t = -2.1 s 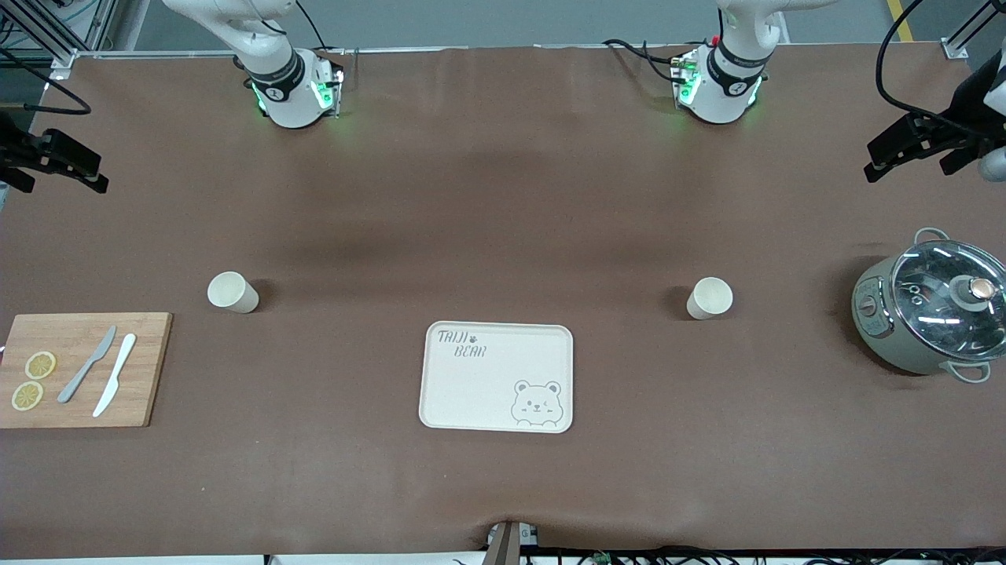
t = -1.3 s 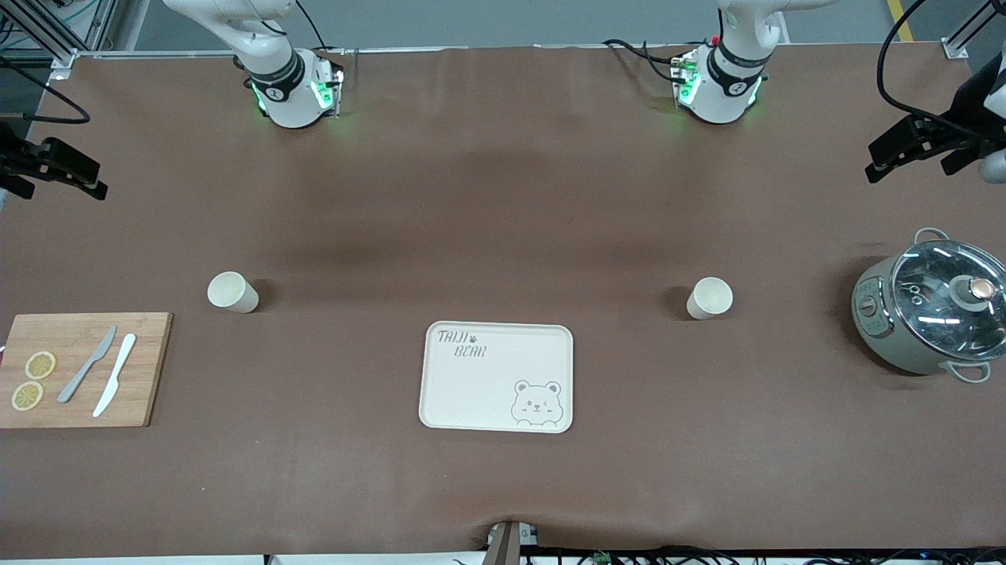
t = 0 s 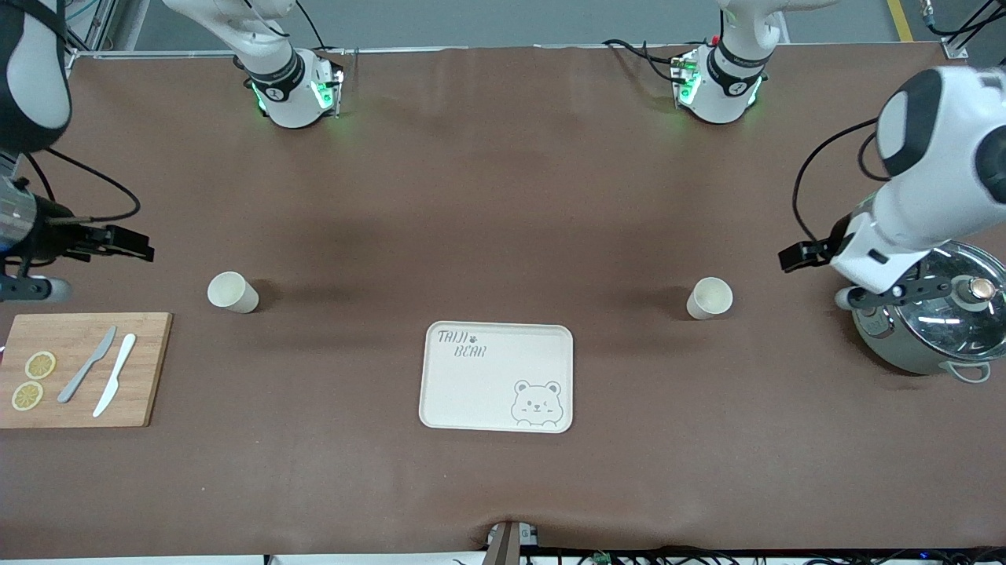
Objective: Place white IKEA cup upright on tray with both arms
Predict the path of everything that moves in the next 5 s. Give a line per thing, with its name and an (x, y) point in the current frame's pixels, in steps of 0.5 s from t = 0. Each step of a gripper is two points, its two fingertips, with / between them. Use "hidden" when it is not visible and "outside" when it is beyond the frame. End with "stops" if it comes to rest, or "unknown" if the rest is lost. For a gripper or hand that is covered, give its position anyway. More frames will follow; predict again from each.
white cup: (233, 292) (233, 292) (233, 292) (233, 292) (233, 292) (233, 292) (228, 290) (221, 287) (217, 285) (233, 293) (294, 306)
white cup: (709, 298) (709, 298) (709, 298) (709, 298) (709, 303) (706, 322) (684, 342) (650, 358) (610, 370) (552, 368) (547, 370)
robot's left gripper: (789, 267)/(844, 259) (749, 296)/(797, 285) (727, 305)/(765, 296) (723, 297)/(748, 291) (722, 299)/(724, 298) (722, 321)/(724, 320) (700, 341)/(702, 341) (676, 357)/(678, 357) (624, 369)/(626, 368) (557, 360)/(559, 359) (559, 366)/(568, 361)
robot's right gripper: (92, 255)/(149, 255) (135, 274)/(185, 275) (162, 282)/(206, 284) (192, 282)/(233, 283) (202, 281)/(231, 282) (210, 284)/(222, 285) (214, 284)/(215, 284) (207, 280)/(208, 280) (189, 281)/(190, 281) (205, 286)/(206, 286) (273, 297)/(274, 297)

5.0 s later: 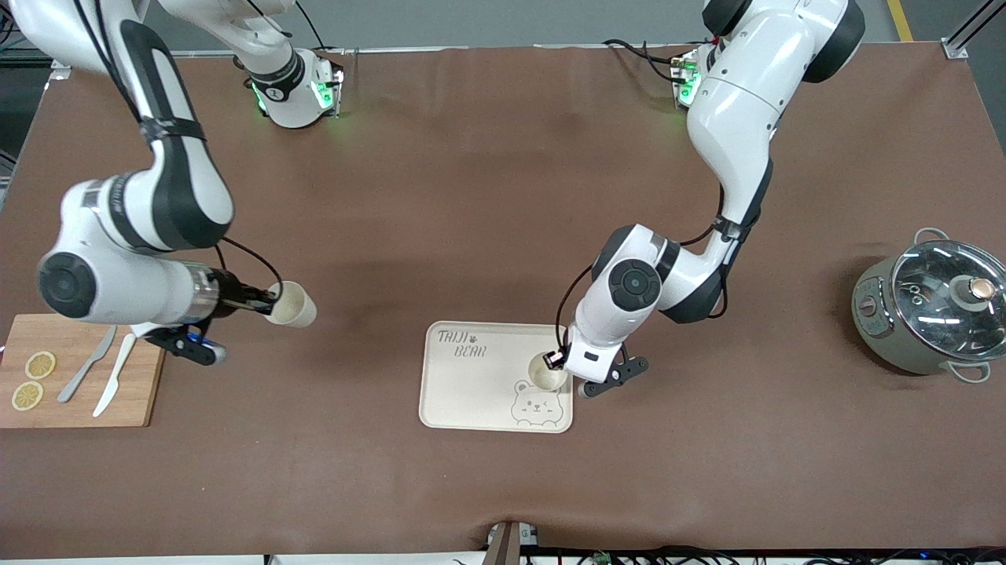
white cup: (291, 304) (350, 325) (404, 337) (437, 343) stops
robot's left gripper: (559, 365)/(567, 361) (571, 380)/(608, 362) (683, 363)/(731, 341) (776, 338)/(830, 318) (849, 315)/(913, 302) (864, 299)/(932, 286) (884, 256)/(956, 240) (887, 215)/(961, 202) (888, 209)/(962, 201) (885, 207)/(958, 199) (881, 207)/(953, 200)
robot's right gripper: (269, 296)/(270, 296) (334, 317)/(335, 317) (400, 329)/(401, 330) (428, 336)/(429, 336) (430, 333)/(439, 341) (395, 320)/(427, 350) (320, 308)/(356, 340) (240, 271)/(281, 292) (136, 252)/(187, 261) (103, 205)/(159, 210) (68, 205)/(132, 209)

